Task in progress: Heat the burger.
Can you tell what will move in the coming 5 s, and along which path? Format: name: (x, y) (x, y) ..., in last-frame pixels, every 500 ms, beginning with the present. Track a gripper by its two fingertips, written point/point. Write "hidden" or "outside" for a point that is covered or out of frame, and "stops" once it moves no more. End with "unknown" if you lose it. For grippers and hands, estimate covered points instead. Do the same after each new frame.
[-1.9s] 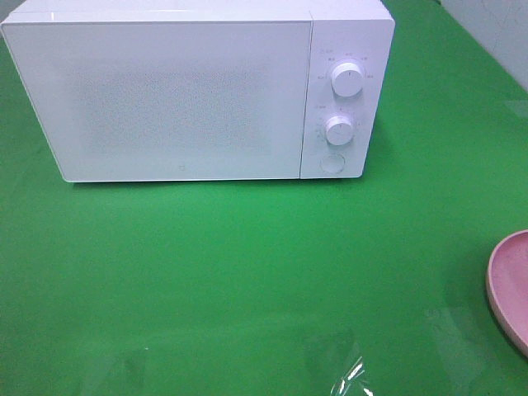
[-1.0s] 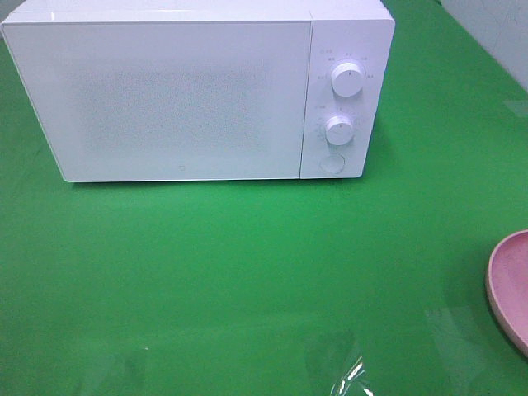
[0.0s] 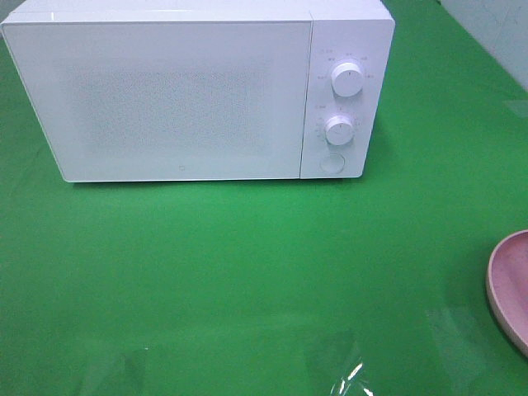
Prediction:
black robot gripper: outside outside outside (452, 131)/(458, 130) (397, 150)/(404, 150) (373, 162)/(380, 163) (387, 167)/(391, 170) (379, 182)/(380, 189) (350, 186)/(351, 192) (341, 177)/(342, 182) (332, 158)/(333, 164)

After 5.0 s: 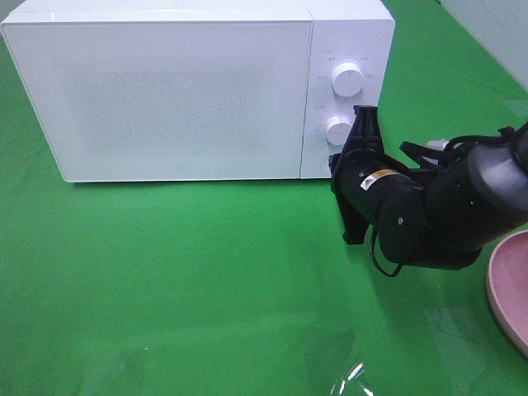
white microwave door: (165, 101) (165, 101) (165, 101) (165, 101) (164, 108) (144, 143) (107, 171) (97, 177) stops
black robot gripper: (332, 158)/(333, 164) (327, 161)/(328, 167) (332, 159)/(333, 165) (332, 158)/(333, 163) (328, 157)/(329, 163) (328, 157)/(328, 163) (328, 157)/(328, 163) (329, 164)/(329, 170) (330, 167)/(331, 173) (318, 206)/(321, 210) (339, 255)/(346, 257)

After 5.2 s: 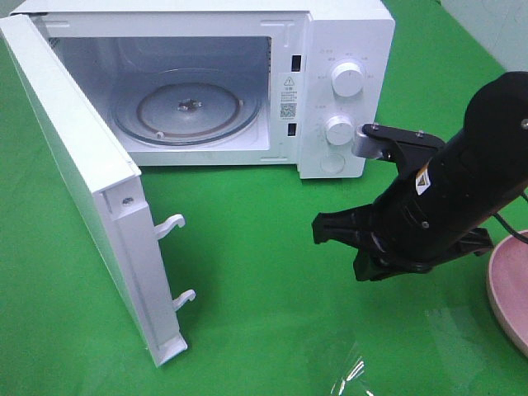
pink plate: (526, 295) (526, 295) (526, 295) (526, 295) (526, 295) (526, 295) (526, 295) (526, 295) (526, 293) (526, 287) (526, 280)
black robot gripper: (357, 277)/(365, 279) (394, 298)/(414, 291) (438, 302)/(477, 285) (480, 276)/(526, 258) (473, 277)/(522, 259) (466, 306)/(518, 284) (464, 309)/(516, 286) (482, 306)/(512, 300) (491, 309)/(507, 302) (498, 315)/(512, 306) (508, 311)/(520, 303)

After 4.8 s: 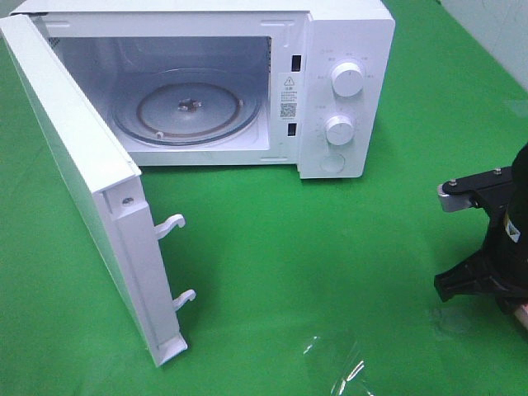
pink plate: (526, 280) hidden hidden (526, 263) (517, 258) (481, 243) (423, 220) (357, 212) (324, 207) (305, 209) (289, 212)
burger with lettuce: hidden hidden hidden hidden (511, 221) (466, 204) (398, 184) (319, 181) (282, 181) (261, 187) (247, 194)
black robot gripper: (505, 314)/(518, 305) (512, 308)/(523, 300) (518, 307)/(526, 298) (513, 311)/(518, 301) (493, 312)/(496, 300) (469, 301)/(472, 289) (433, 280)/(436, 269) (387, 267)/(390, 256) (368, 256)/(371, 245) (362, 252)/(364, 241) (352, 252)/(355, 240)

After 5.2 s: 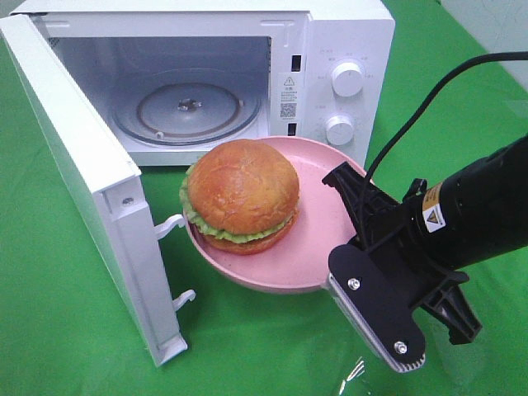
pink plate: (282, 214) (276, 214) (279, 202) (260, 186) (243, 174) (228, 167) (216, 158) (206, 150) (199, 140) (192, 129) (190, 118)
burger with lettuce: (241, 196) (235, 198) (236, 187) (221, 169) (206, 155) (191, 147) (179, 137) (171, 128) (167, 118) (162, 107) (162, 95)
black robot gripper: (348, 252)/(351, 240) (344, 250)/(347, 239) (345, 236)/(347, 224) (321, 218)/(324, 207) (298, 204)/(300, 194) (275, 197)/(278, 187) (257, 189)/(259, 179) (243, 179)/(245, 169) (232, 169)/(234, 159) (221, 158)/(223, 148) (216, 147)/(217, 137)

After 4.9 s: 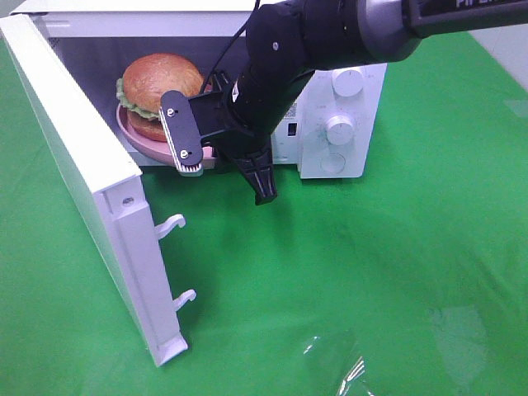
pink plate: (190, 120) (191, 111) (189, 105) (190, 100) (186, 99) (182, 99) (183, 106) stops
burger with lettuce: (162, 97) (163, 87) (162, 80) (165, 76) (161, 75) (155, 75) (154, 84) stops
black robot gripper: (216, 148)/(218, 139) (214, 139)/(216, 130) (208, 134)/(210, 125) (204, 130)/(205, 120) (200, 129)/(200, 120) (197, 130)/(198, 120) (196, 136)/(197, 122) (192, 136)/(196, 101) (189, 140)/(193, 100) (193, 151)/(196, 108) (200, 160)/(205, 116)

